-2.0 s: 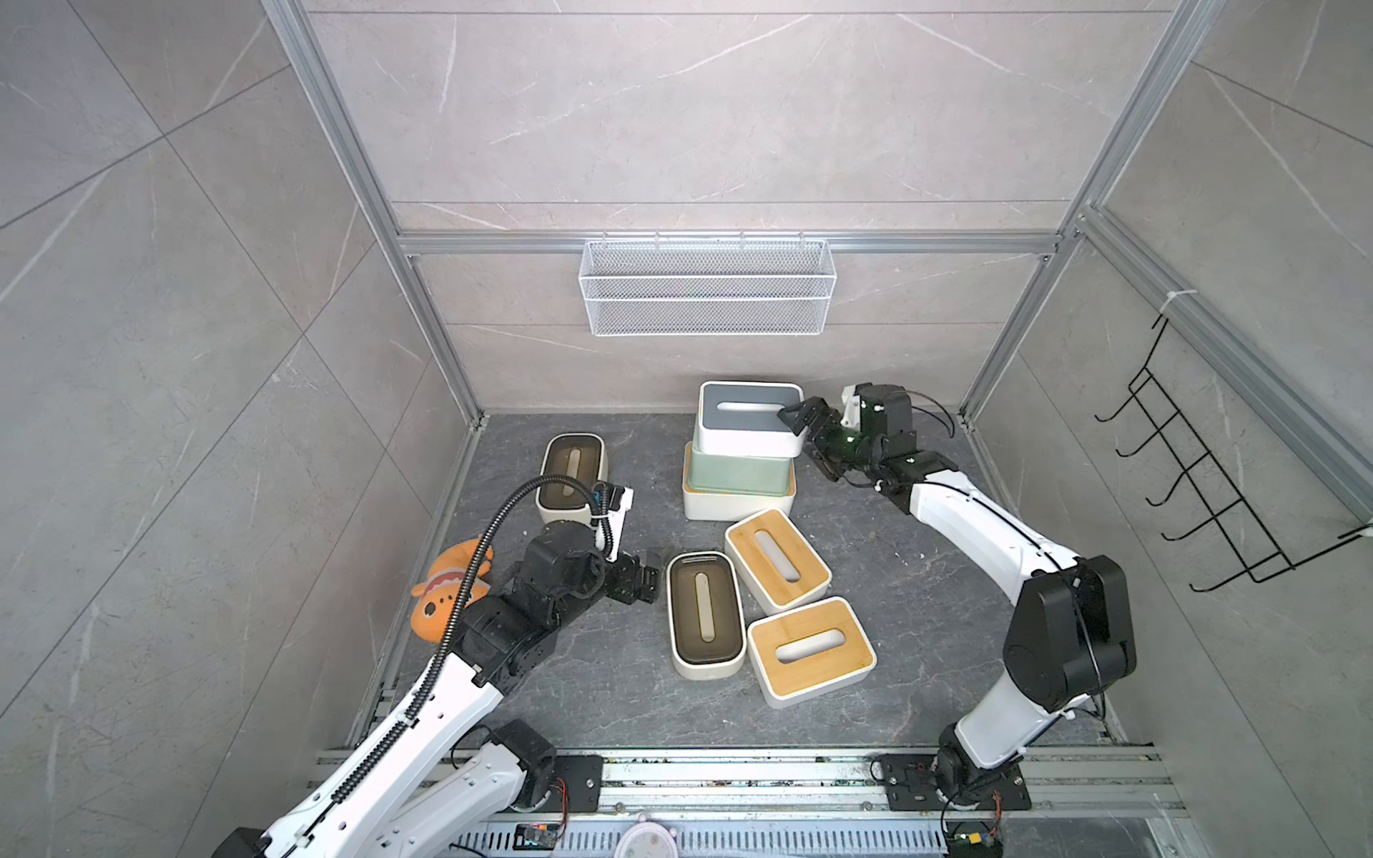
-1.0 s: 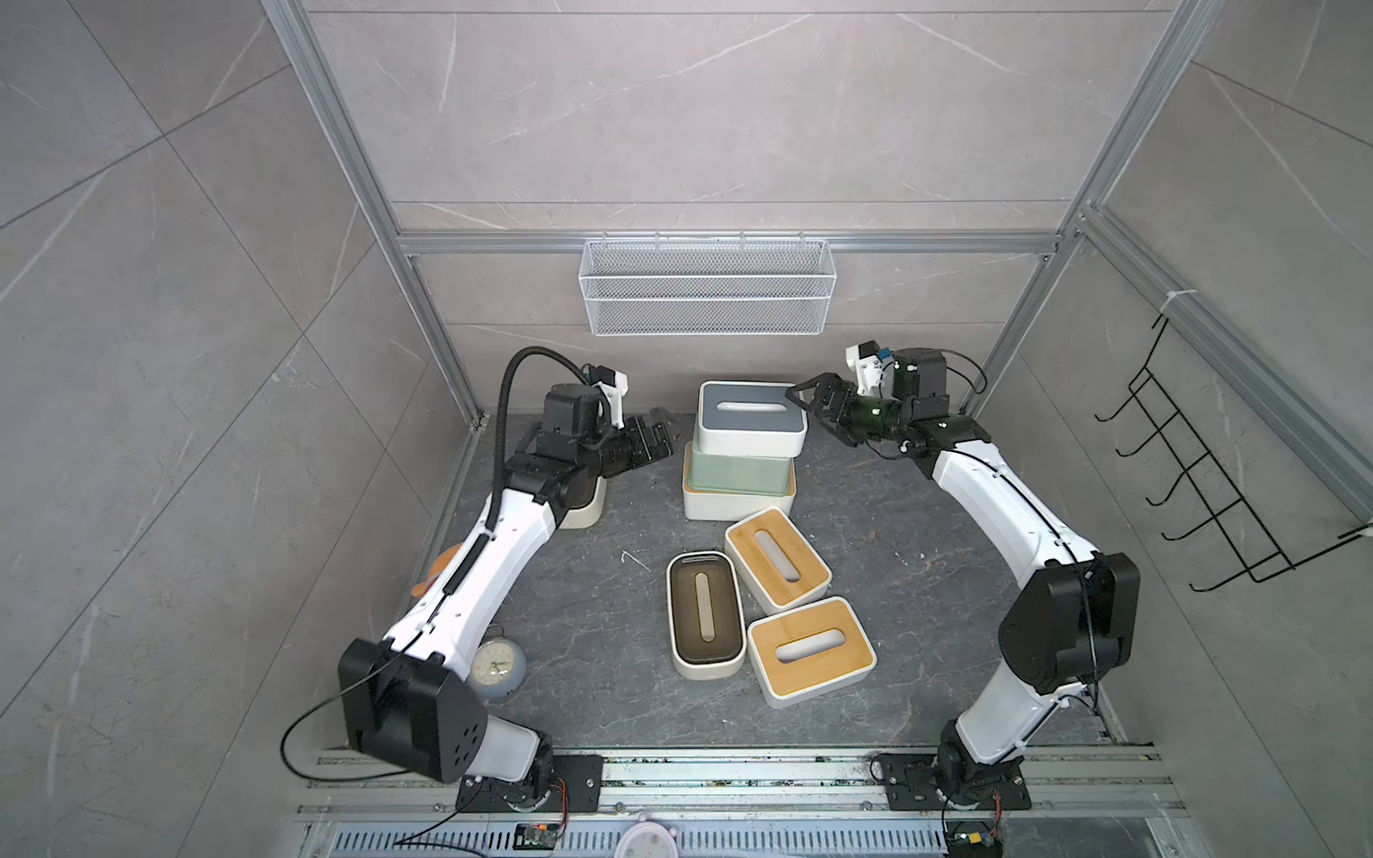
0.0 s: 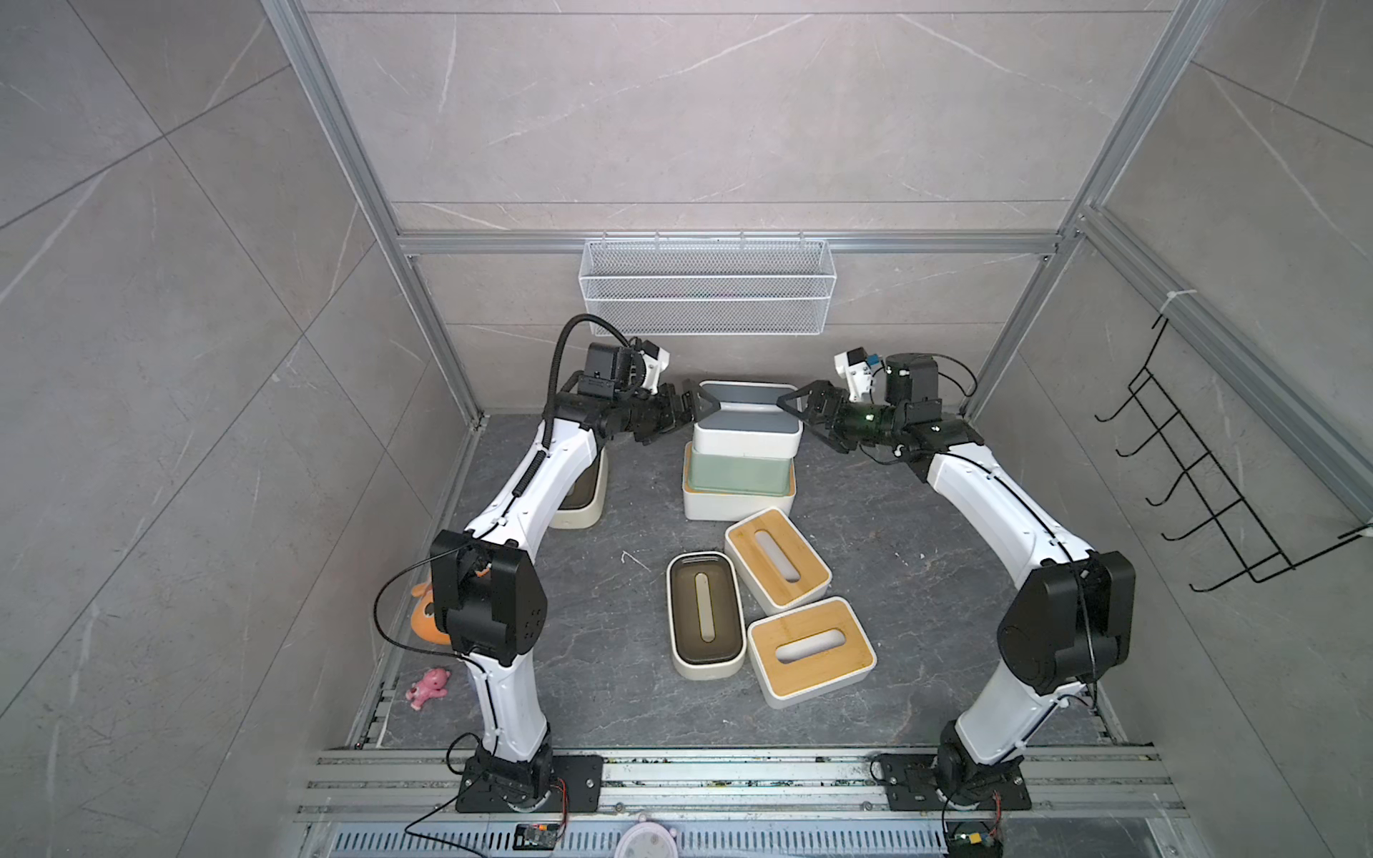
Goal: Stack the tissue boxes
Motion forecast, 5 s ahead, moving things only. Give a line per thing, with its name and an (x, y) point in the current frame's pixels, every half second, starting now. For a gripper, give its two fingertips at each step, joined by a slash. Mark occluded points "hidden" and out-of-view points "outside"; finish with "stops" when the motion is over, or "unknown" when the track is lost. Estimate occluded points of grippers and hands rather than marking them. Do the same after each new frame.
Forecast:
white tissue box with wooden lid: (811, 652) (811, 652) (811, 652) (811, 652) (811, 652) (811, 652) (811, 652) (811, 652) (811, 652) (811, 652) (839, 633)
robot's left gripper: (682, 424)/(719, 406) (686, 422)/(723, 404) (688, 421)/(724, 403) (685, 422)/(722, 404) (643, 432)/(688, 411) (615, 502)/(662, 482) (610, 548)/(657, 531) stops
robot's right gripper: (779, 402)/(803, 424) (775, 404)/(799, 426) (773, 405)/(797, 427) (774, 407)/(800, 430) (800, 401)/(830, 425) (819, 479)/(854, 502) (839, 588)/(882, 613) (836, 636)/(881, 664) (830, 645)/(875, 683) (836, 640)/(874, 681) (865, 619)/(898, 664)

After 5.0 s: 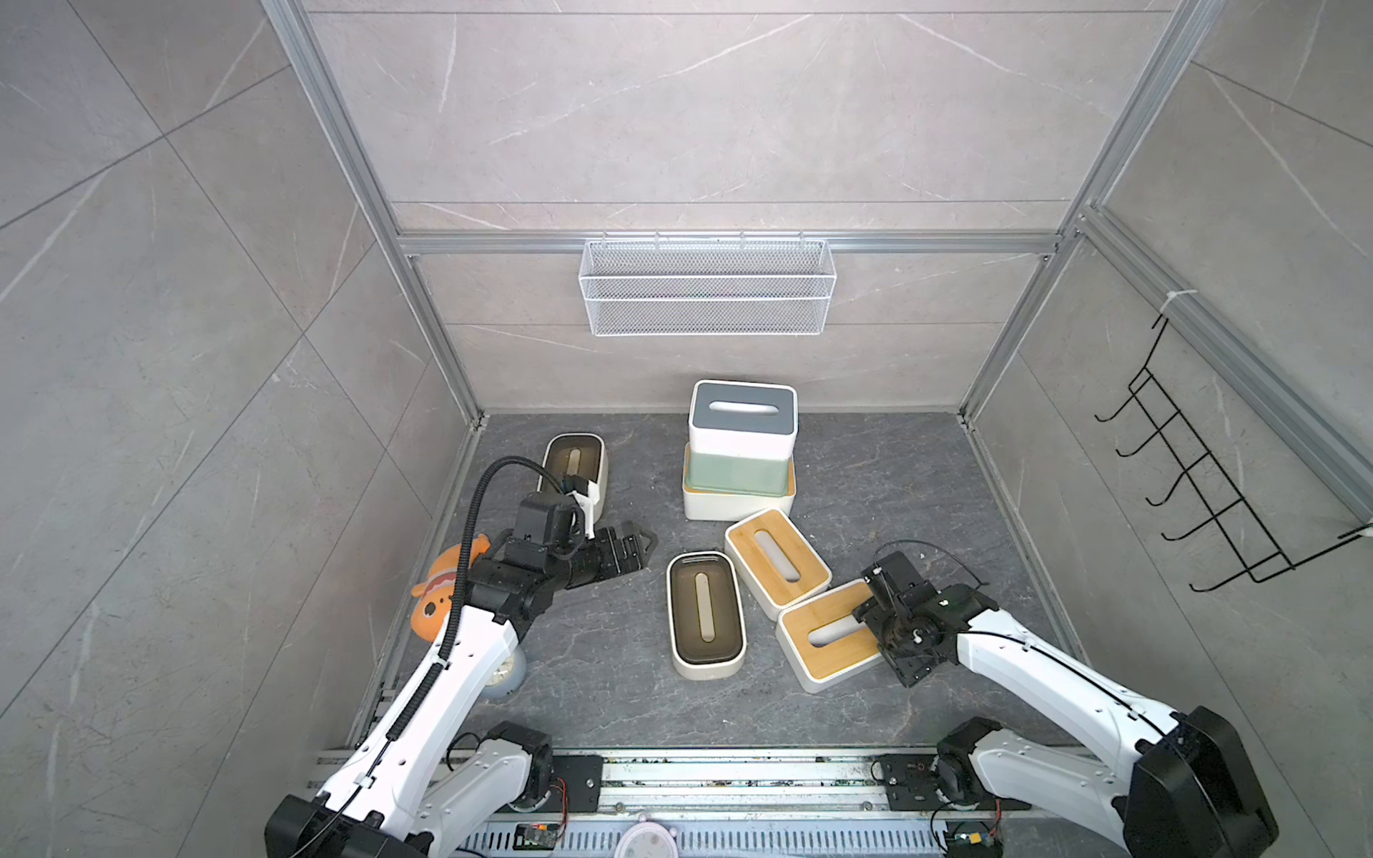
white tissue box with wooden lid: (839, 633) (839, 633) (838, 632) (836, 625) (831, 604) (821, 578) (812, 553) (809, 541) stops
robot's left gripper: (608, 555)/(655, 540) (611, 560)/(657, 545) (612, 561)/(657, 545) (637, 569)/(678, 556) (669, 564)/(710, 562) (726, 571)/(769, 582) (748, 571)/(790, 582) (768, 574)/(805, 584) (771, 576)/(803, 584) (776, 571)/(802, 575) (774, 568)/(802, 571)
robot's right gripper: (865, 619)/(898, 664) (855, 622)/(885, 664) (861, 628)/(881, 660) (863, 624)/(879, 652) (858, 595)/(873, 624) (846, 562)/(859, 589) (839, 540)/(850, 568) (834, 537)/(844, 565) (833, 534)/(842, 563) (835, 528)/(842, 557) (834, 517)/(848, 562)

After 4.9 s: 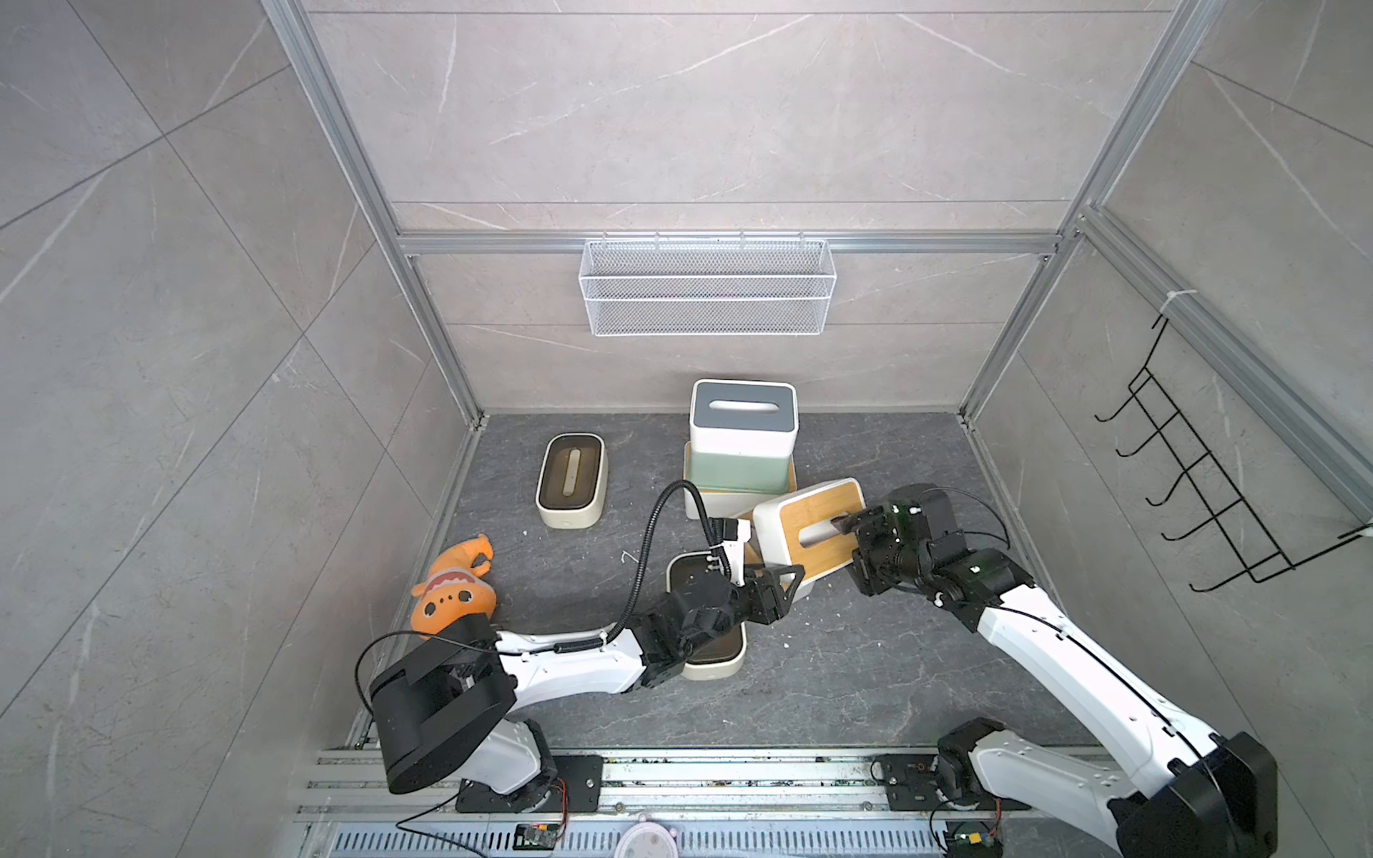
white tissue box with wooden lid: (811, 532) (793, 546) (782, 529) (770, 490) (742, 420) (737, 384) (740, 373) (743, 376) (744, 374) (748, 380) (750, 384)
robot's left gripper: (776, 568)/(804, 571) (756, 575)/(786, 578) (737, 554)/(770, 559) (713, 522)/(748, 527) (692, 450)/(721, 441) (685, 407)/(702, 387) (692, 403)/(702, 380) (690, 399)/(698, 374) (693, 399)/(701, 373) (699, 403)/(708, 376) (702, 406)/(712, 380)
robot's right gripper: (834, 520)/(846, 561) (840, 509)/(862, 559) (855, 497)/(891, 521) (841, 505)/(879, 481) (847, 547)/(881, 498) (858, 569)/(889, 516) (854, 570)/(886, 522) (876, 559)/(913, 520) (856, 557)/(892, 526) stops

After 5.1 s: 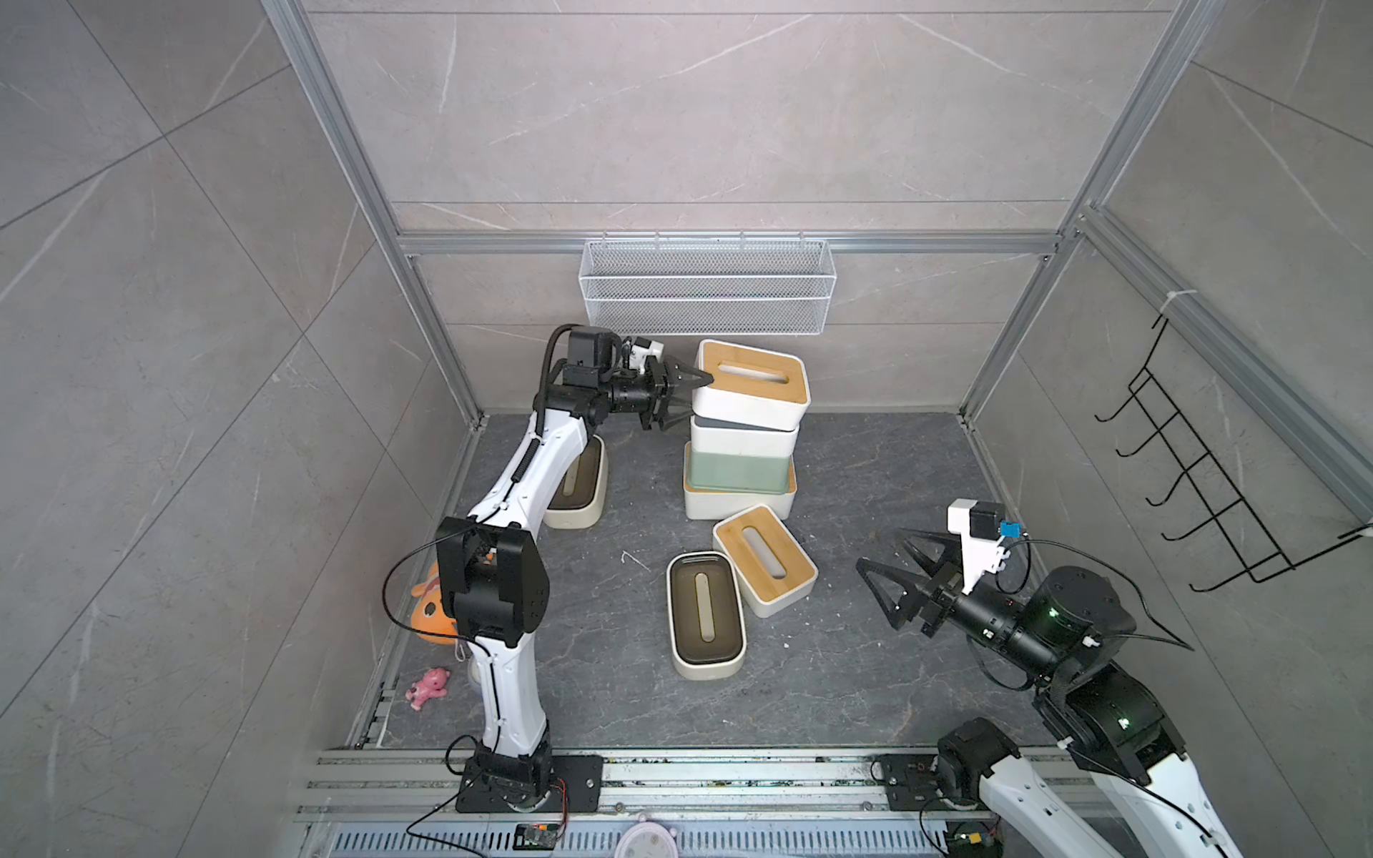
robot's left gripper: (702, 406)/(712, 380) (701, 406)/(711, 381) (695, 410)/(708, 382) (688, 416)/(703, 386) (684, 421)/(703, 389) (680, 421)/(704, 384) (675, 415)/(702, 379) (666, 403)/(695, 368) (670, 398)/(699, 363) (677, 388)/(703, 352) (682, 384)/(707, 347)
robot's right gripper: (857, 561)/(892, 532) (857, 561)/(892, 532) (856, 560)/(892, 532) (855, 558)/(891, 532) (851, 551)/(889, 528) (855, 543)/(895, 525) (850, 535)/(890, 521) (848, 505)/(887, 496) (808, 456)/(847, 454) (788, 408)/(826, 411) (779, 398)/(815, 405)

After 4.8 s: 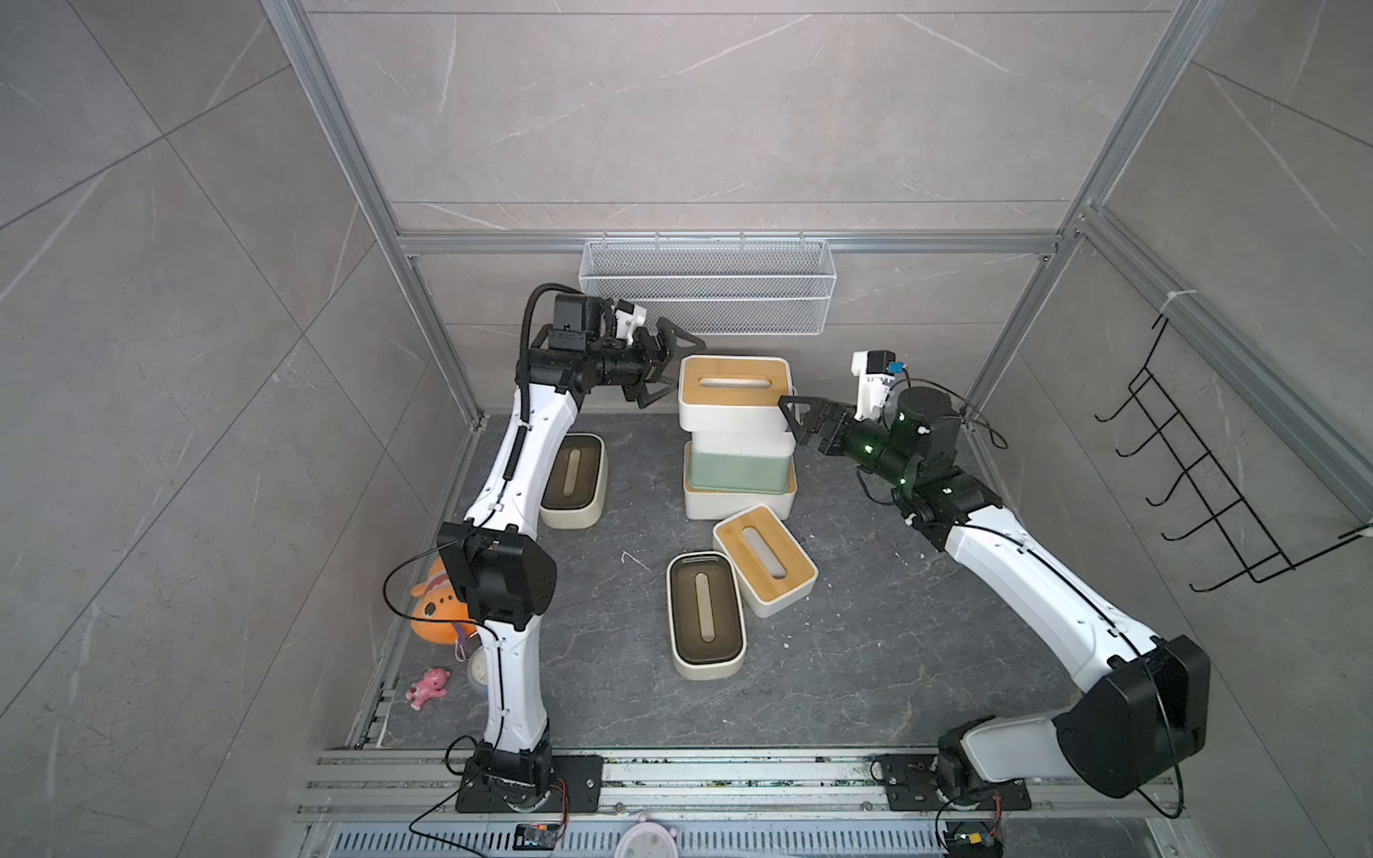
robot's left gripper: (681, 384)/(706, 346) (690, 384)/(713, 346) (693, 379)/(717, 341) (696, 380)/(719, 342) (694, 380)/(717, 343) (674, 378)/(700, 341) (674, 388)/(700, 352) (672, 390)/(699, 354) (644, 432)/(679, 403) (624, 528)/(664, 505) (623, 545)/(662, 523)
robot's right gripper: (781, 400)/(817, 406) (774, 397)/(810, 406) (772, 399)/(807, 409) (772, 399)/(807, 410) (773, 399)/(808, 410) (775, 397)/(809, 409) (773, 396)/(805, 411) (773, 395)/(805, 410) (806, 428)/(845, 437) (809, 533)/(855, 534) (781, 546)/(822, 544)

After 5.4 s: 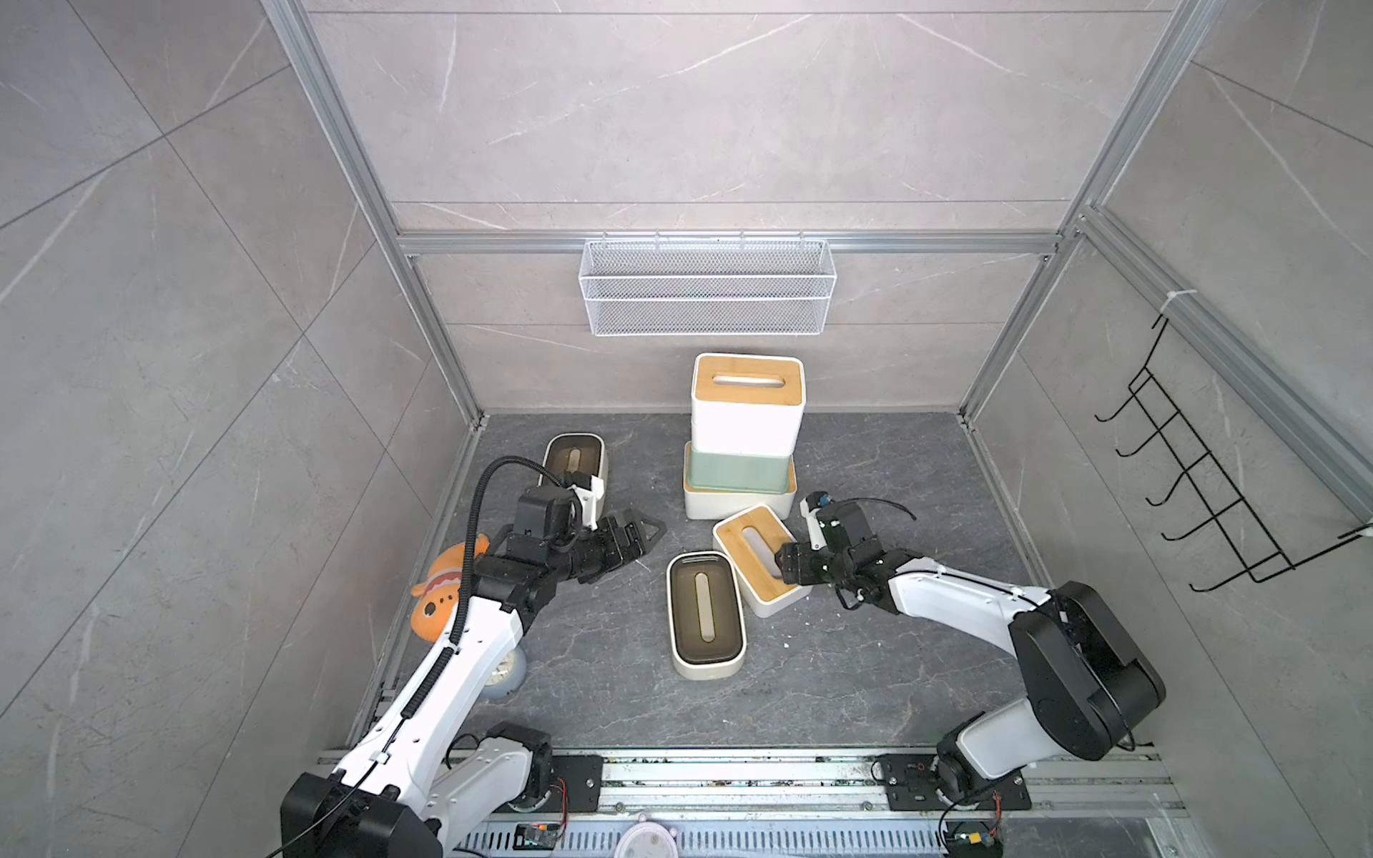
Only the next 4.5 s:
robot's left gripper: (626, 550)/(664, 528) (627, 551)/(665, 529) (627, 551)/(665, 529) (627, 551)/(665, 530) (644, 551)/(681, 531) (677, 527)/(714, 513) (708, 534)/(740, 527) (722, 538)/(750, 532) stops
robot's right gripper: (776, 557)/(813, 554) (773, 563)/(805, 559) (776, 565)/(803, 560) (793, 583)/(819, 578) (796, 572)/(821, 566) (785, 580)/(806, 565) stops

